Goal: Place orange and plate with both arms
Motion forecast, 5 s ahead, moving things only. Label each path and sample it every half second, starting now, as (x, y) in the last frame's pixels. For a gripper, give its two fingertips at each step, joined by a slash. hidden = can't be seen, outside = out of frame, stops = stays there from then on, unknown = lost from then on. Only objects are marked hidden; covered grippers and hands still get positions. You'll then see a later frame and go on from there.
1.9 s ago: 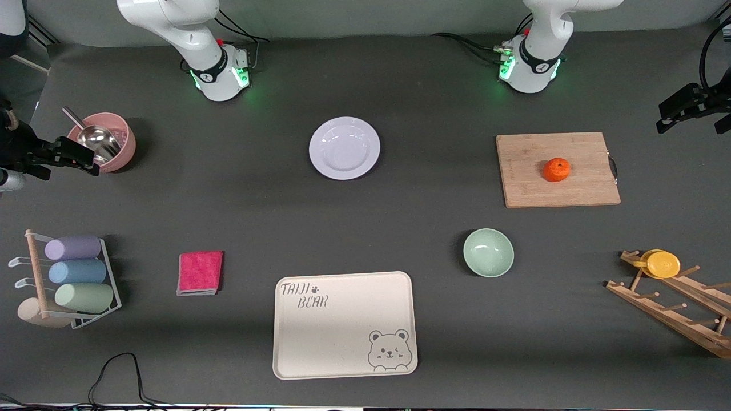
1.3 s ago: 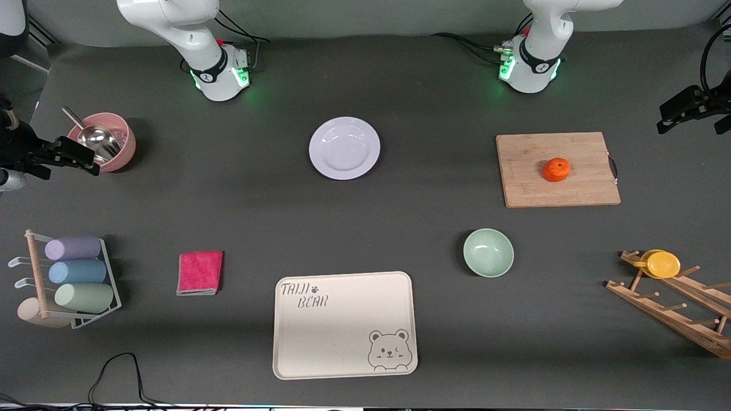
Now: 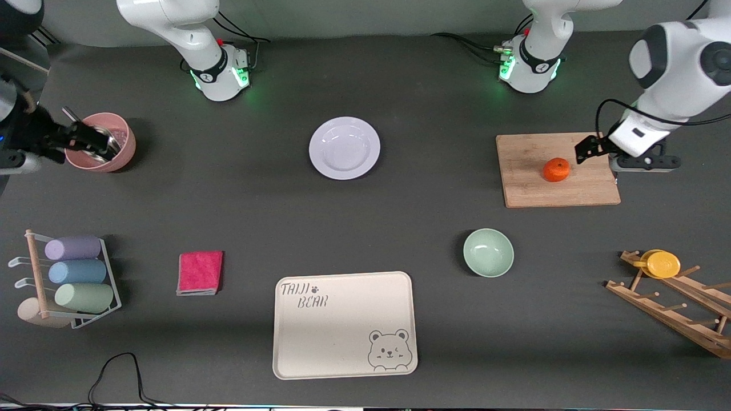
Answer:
orange: (556, 169) (556, 169) (555, 171) (555, 171) (555, 172) (554, 174) (540, 166) (480, 138) (420, 123) hidden hidden
robot's left gripper: (579, 161)/(615, 161) (555, 167)/(587, 167) (544, 168)/(574, 168) (542, 169)/(571, 169) (545, 170)/(565, 170) (546, 172)/(567, 172) (526, 175)/(548, 172) (474, 133)/(500, 128) (374, 127)/(398, 122) (333, 136)/(354, 131) (332, 149)/(351, 144)
robot's right gripper: (65, 160)/(109, 158) (107, 102)/(150, 99) (135, 86)/(177, 82) (160, 94)/(195, 87) (195, 119)/(220, 105) (238, 136)/(255, 121) (257, 149)/(268, 133) (270, 158)/(277, 144) (278, 156)/(283, 143) (279, 151)/(283, 141) (283, 151)/(286, 144)

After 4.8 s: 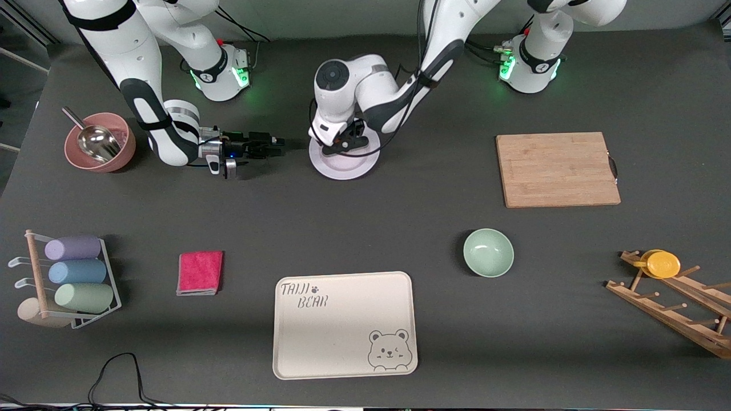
orange: hidden hidden hidden hidden (340, 150) (342, 151) (345, 153) (349, 159) (350, 168) (347, 223) (347, 287)
pale lavender plate: (344, 148) (344, 148) (344, 148) (344, 148) (344, 148) (345, 148) (348, 149) (351, 154) (352, 163) (349, 220) (351, 283)
robot's left gripper: (330, 145)/(349, 140) (327, 150)/(352, 144) (335, 154)/(364, 145) (410, 170)/(446, 158) (531, 187)/(573, 174) (617, 181)/(664, 172) (637, 150)/(685, 145) (631, 147)/(677, 144) (625, 146)/(671, 145) stops
robot's right gripper: (281, 151)/(284, 142) (284, 150)/(286, 145) (284, 153)/(286, 147) (291, 158)/(293, 152) (313, 156)/(315, 150) (321, 157)/(324, 151) (323, 156)/(323, 155) (326, 163)/(326, 162) (325, 164)/(325, 163) (319, 227)/(319, 226) (320, 291)/(320, 291)

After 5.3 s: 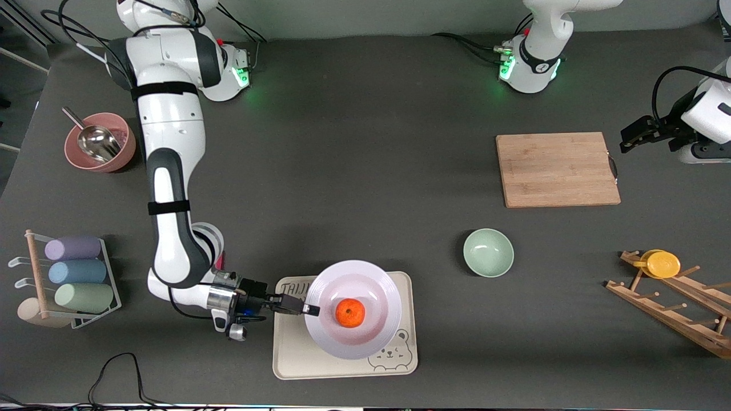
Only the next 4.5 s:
robot's right gripper: (320, 312)/(320, 312) (323, 314)/(324, 314) (324, 312)/(324, 312) (324, 313)/(326, 312) (319, 313)/(324, 310) (294, 317)/(305, 312) (209, 307)/(235, 294) (102, 232)/(142, 220) (62, 182)/(107, 173) (54, 179)/(100, 172)

